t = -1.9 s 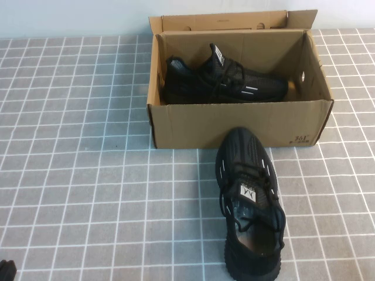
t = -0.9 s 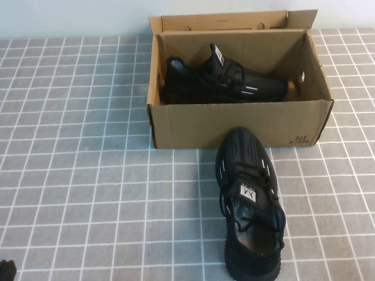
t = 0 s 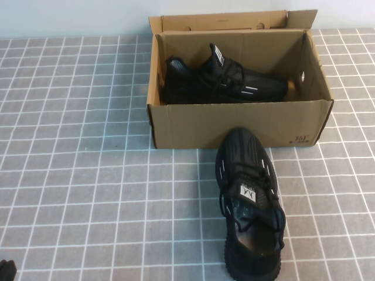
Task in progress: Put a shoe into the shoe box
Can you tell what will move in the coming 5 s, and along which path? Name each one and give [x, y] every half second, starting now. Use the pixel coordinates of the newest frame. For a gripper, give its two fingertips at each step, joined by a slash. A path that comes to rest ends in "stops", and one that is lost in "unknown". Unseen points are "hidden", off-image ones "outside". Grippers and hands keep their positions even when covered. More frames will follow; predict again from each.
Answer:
black sneaker: [251, 207] [251, 207] [251, 207] [251, 207] [252, 209] [256, 213] [254, 199] [248, 173] [242, 148] [259, 132] [285, 102]
robot's left gripper: [7, 268]/[7, 268] [7, 268]/[7, 268] [7, 268]/[7, 268] [7, 268]/[7, 268] [7, 268]/[7, 268] [7, 268]/[7, 268] [7, 268]/[7, 268] [7, 268]/[7, 268] outside [3, 216]/[3, 216] [86, 138]/[86, 138]
robot's right gripper: outside [362, 199]/[362, 199] [238, 200]/[238, 200] [241, 214]/[250, 183] [242, 201]/[253, 172] [253, 189]/[254, 187] [258, 100]/[258, 99] [246, 84]/[247, 84] [247, 88]/[247, 88] [256, 82]/[256, 81] [290, 52]/[290, 52]

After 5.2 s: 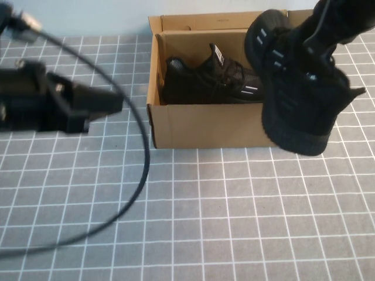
black sneaker: [299, 87] [281, 77] [264, 68] [258, 68] [264, 70] [261, 74] [248, 52] [242, 48] [242, 70] [241, 82] [240, 87]
robot's left gripper: [117, 103]/[117, 103] [150, 51]/[152, 53] [187, 12]/[196, 34] [211, 25]/[217, 49] [235, 57]/[240, 80] [238, 70]/[238, 72] [229, 55]/[229, 57] [227, 37]/[227, 39] [230, 62]/[230, 63] [235, 75]/[236, 77] [236, 77]/[236, 79]
robot's right gripper: [306, 39]/[307, 38] [270, 21]/[270, 20] [254, 18]/[254, 17] [243, 34]/[243, 33] [246, 37]/[246, 36] [247, 41]/[247, 37] [298, 10]/outside [365, 6]/[365, 6] outside outside outside

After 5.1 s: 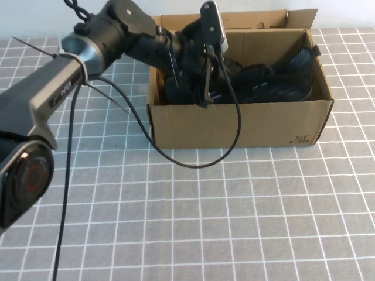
black sneaker: [240, 88] [239, 95] [238, 102] [237, 104] [237, 104] [236, 104] [234, 103] [232, 101] stops
robot's left gripper: [236, 82]/[236, 83] [235, 91]/[236, 92] [235, 88]/[239, 100] [240, 29]/[249, 49] [210, 24]/[214, 27] [209, 67]/[210, 68] [203, 97]/[205, 98] [200, 86]/[201, 87] [194, 12]/[194, 12] outside [77, 69]/[77, 69]
robot's right gripper: outside outside outside outside [369, 66]/[369, 66] [367, 64]/[367, 64] [348, 75]/[348, 75] [345, 77]/[345, 77] [370, 82]/[370, 82] outside outside

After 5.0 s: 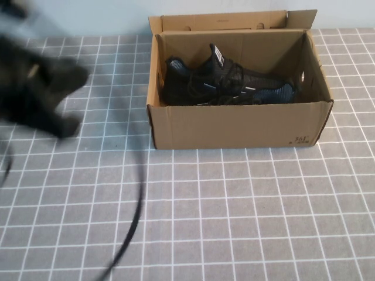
robot's left gripper: [77, 69]/[77, 69] [15, 195]/[15, 195] [50, 256]/[51, 256] [56, 267]/[56, 267] [56, 267]/[56, 267] [56, 267]/[57, 267] [56, 267]/[57, 267] [56, 267]/[57, 267] [57, 269]/[57, 269] [34, 240]/[34, 240] outside

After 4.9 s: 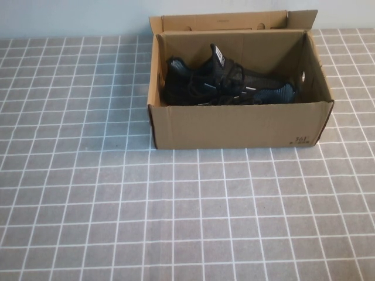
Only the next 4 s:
robot's left gripper: outside [5, 267]/[5, 267] stops

